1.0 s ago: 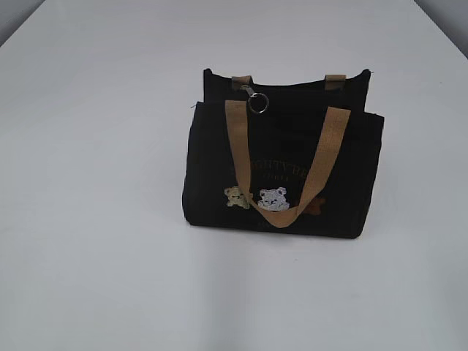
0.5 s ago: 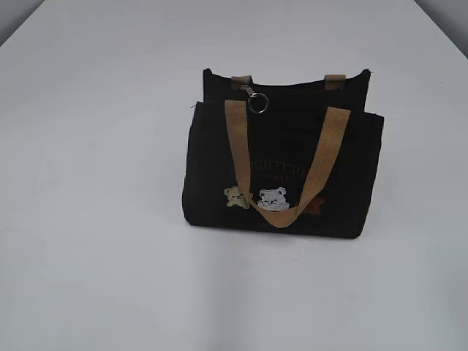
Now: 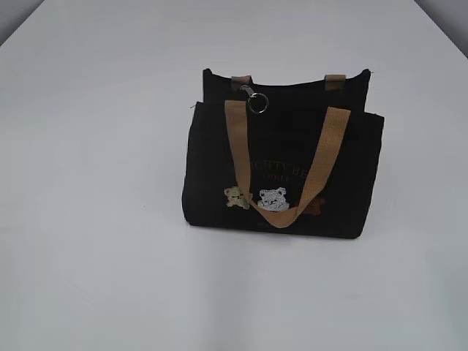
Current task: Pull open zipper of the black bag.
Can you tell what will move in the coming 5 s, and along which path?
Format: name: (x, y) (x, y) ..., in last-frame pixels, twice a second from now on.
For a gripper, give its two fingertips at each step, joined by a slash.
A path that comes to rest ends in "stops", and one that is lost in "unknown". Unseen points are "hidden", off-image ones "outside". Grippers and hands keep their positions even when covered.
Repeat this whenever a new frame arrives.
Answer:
metal zipper pull with ring: (255, 99) (255, 99) (255, 99) (255, 99) (256, 97) (256, 97) (256, 97) (256, 97) (256, 97) (257, 97) (304, 80)
robot's left gripper: outside (3, 78)/(20, 83) (144, 138)/(152, 158) (194, 129)/(202, 150) (219, 138)/(220, 142) stops
robot's right gripper: outside outside outside outside outside (363, 86)/(373, 73) (263, 97)/(269, 83) (259, 99)/(265, 85) (257, 104)/(262, 91) (258, 103)/(258, 103) (315, 73)/(315, 73)

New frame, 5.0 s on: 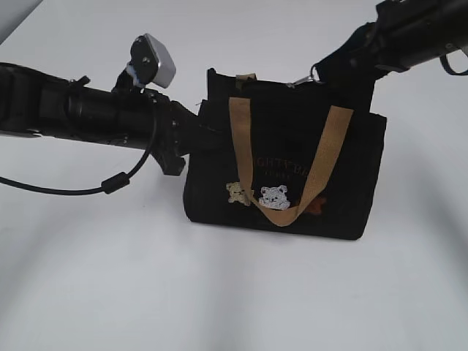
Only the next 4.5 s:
metal zipper pull with ring: (309, 78) (338, 91) (345, 96) stops
robot's left gripper: (220, 137)/(221, 140) (219, 137)/(221, 140) (186, 143)/(201, 152) (123, 141)/(141, 144) (11, 166)/(33, 169) outside outside stops
robot's right gripper: (321, 74)/(321, 74) (369, 97)/(370, 97) (363, 102)/(384, 102) (431, 149)/(456, 150) outside outside stops

